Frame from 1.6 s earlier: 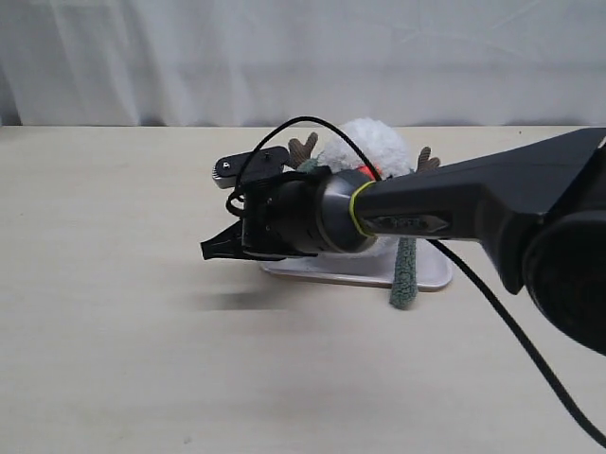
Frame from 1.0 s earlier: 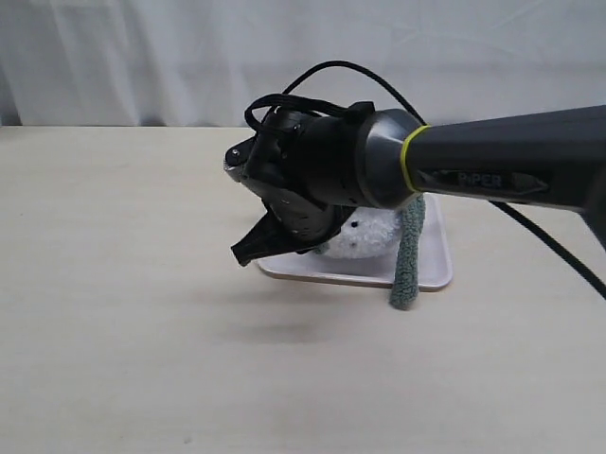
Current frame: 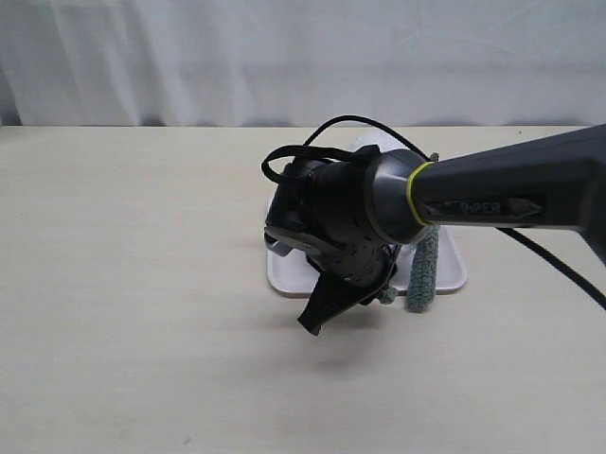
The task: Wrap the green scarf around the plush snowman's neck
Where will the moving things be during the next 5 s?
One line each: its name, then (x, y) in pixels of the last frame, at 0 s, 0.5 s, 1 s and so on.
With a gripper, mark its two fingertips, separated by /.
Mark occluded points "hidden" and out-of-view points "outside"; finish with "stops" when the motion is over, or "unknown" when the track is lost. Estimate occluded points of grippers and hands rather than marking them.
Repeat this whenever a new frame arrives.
green scarf: (384, 237) (388, 242) (392, 247) (394, 248) (394, 246) (395, 246) (395, 246) (395, 246) (399, 241) (397, 245) (386, 248)
robot's right gripper: (373, 287)/(376, 284) (396, 293)/(399, 289) (390, 313)/(392, 309) (387, 346)/(417, 303) (366, 280)/(406, 240) (439, 230)/(492, 213) (429, 264)/(475, 254) (422, 281)/(444, 277) (443, 259)/(447, 258) (450, 273)/(454, 273) (390, 269)/(394, 269)

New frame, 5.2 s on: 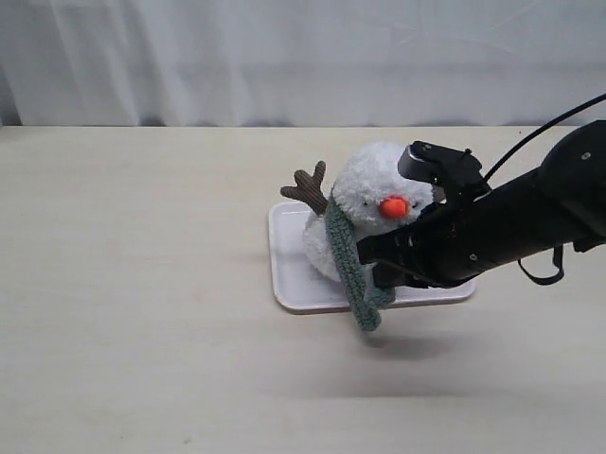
green scarf: (381, 250) (381, 249) (382, 249) (383, 249) (387, 249) (397, 253) (398, 254) (398, 254) (398, 253) (400, 246) (401, 245)
robot's right gripper: (377, 276)/(380, 276) (363, 291)/(390, 292) (339, 308)/(379, 306) (365, 298)/(369, 298) (374, 295)/(378, 294) (404, 307)/(408, 306) (404, 313)/(407, 312) (405, 316)/(409, 315) (395, 321)/(422, 309) (391, 287)/(439, 269) (413, 260)/(460, 242)

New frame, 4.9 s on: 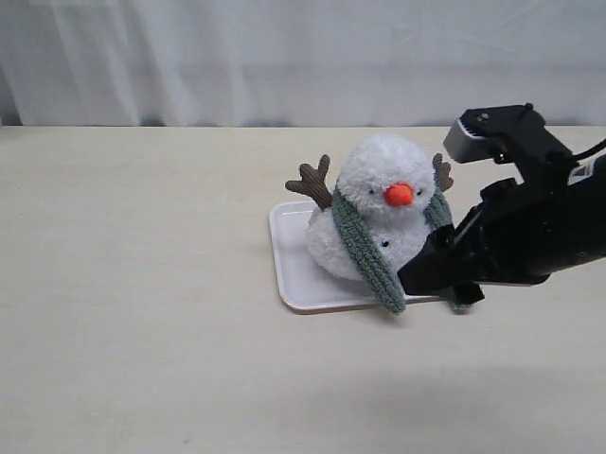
robot's right gripper: (402, 278)/(453, 259) (523, 139)/(530, 136) outside outside outside outside outside outside outside outside outside

